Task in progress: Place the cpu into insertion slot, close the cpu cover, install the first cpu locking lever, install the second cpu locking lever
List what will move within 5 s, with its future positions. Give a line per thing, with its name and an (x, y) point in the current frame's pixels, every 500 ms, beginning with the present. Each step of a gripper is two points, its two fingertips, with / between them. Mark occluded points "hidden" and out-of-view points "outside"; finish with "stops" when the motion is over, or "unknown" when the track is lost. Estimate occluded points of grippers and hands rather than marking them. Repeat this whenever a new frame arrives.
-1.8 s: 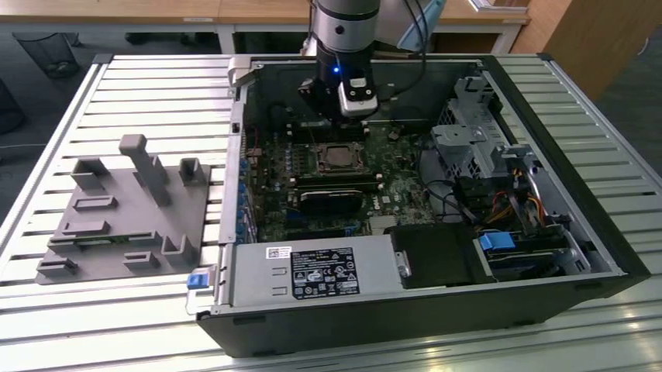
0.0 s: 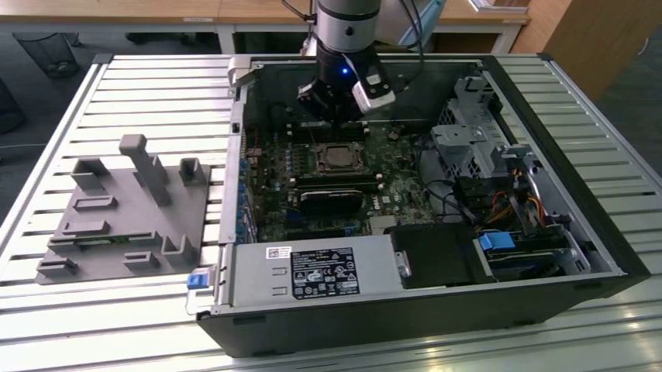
gripper: (335, 142)/(334, 142) (334, 142)/(334, 142) (334, 142)/(334, 142) (333, 142)/(333, 142) (333, 141)/(333, 141) (333, 140)/(332, 140) (329, 140)/(328, 140) (324, 140)/(324, 140) stops

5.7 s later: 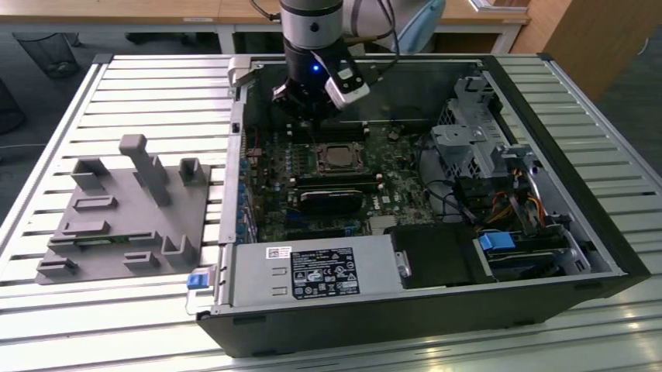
gripper: (316, 140)/(316, 140) (314, 140)/(313, 140) (313, 140)/(313, 140) (313, 140)/(312, 140) (310, 140)/(310, 140) (307, 140)/(307, 140) (305, 140)/(304, 140) (303, 141)/(303, 141) (301, 141)/(301, 141) stops

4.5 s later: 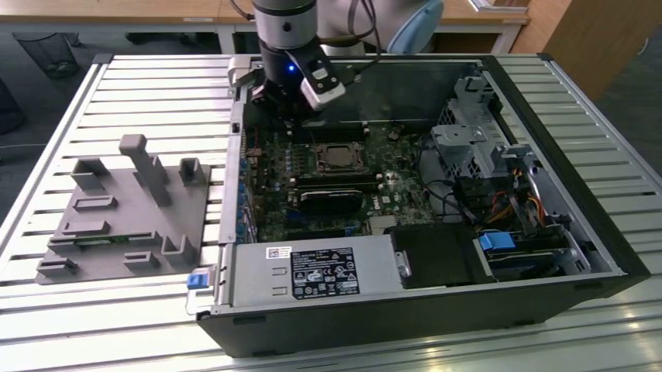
metal cpu locking lever: (312, 135) (312, 135) (312, 135) (312, 135) (312, 135) (312, 135) (313, 135) (314, 134) (324, 135) (333, 136) (333, 136)
gripper: (299, 141)/(299, 141) (297, 141)/(297, 141) (296, 139)/(296, 139) (296, 136)/(296, 136) (297, 134)/(297, 134) (301, 133)/(300, 133) (304, 133)/(304, 133) (310, 133)/(310, 133) (316, 133)/(316, 133) (322, 133)/(322, 133) (323, 133)/(322, 133)

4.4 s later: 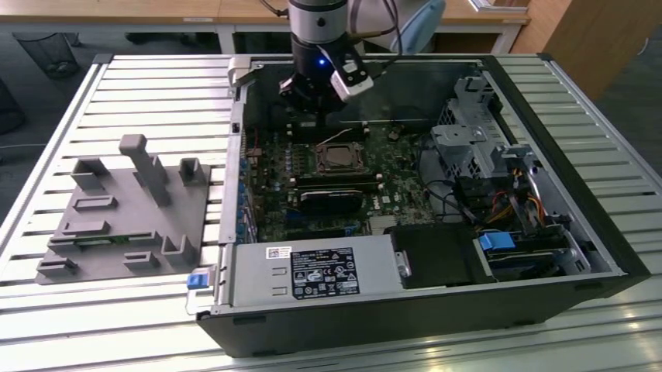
gripper: (321, 133)/(321, 133) (323, 133)/(323, 133) (323, 132)/(323, 132) (325, 133)/(325, 133) (325, 134)/(325, 134) (325, 134)/(325, 134) (326, 134)/(326, 134) (328, 135)/(328, 135) (332, 136)/(332, 136) stops

